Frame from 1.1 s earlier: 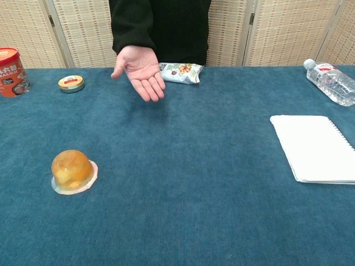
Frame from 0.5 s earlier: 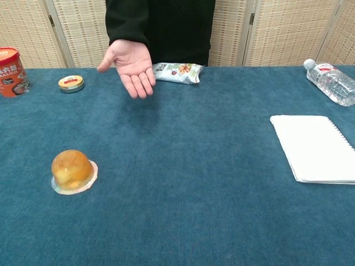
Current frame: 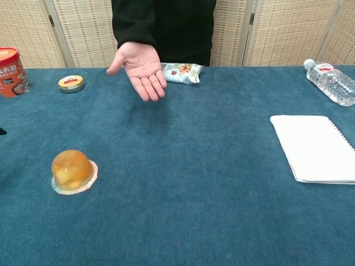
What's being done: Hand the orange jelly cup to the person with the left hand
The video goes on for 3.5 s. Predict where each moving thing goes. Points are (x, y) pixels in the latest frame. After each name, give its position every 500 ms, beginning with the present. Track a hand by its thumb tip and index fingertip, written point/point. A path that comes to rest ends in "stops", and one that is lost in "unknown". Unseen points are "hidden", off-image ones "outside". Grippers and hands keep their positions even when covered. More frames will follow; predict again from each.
orange jelly cup: (74, 172) (74, 172) (71, 176) (70, 159) (102, 110) (134, 73) (139, 68) (137, 67)
left robot hand: (0, 180)/(6, 133) (30, 183)/(60, 137) (60, 189)/(83, 154) (67, 172)/(84, 142) (100, 122)/(115, 93) (133, 84)/(146, 60) (138, 82)/(161, 44) (91, 95)/(125, 33)
human hand on the right: (108, 73)/(146, 100) (107, 74)/(145, 100) (107, 76)/(144, 103) (104, 79)/(141, 107) (100, 82)/(135, 110) (98, 82)/(135, 105) (101, 83)/(136, 100) (101, 81)/(137, 97)

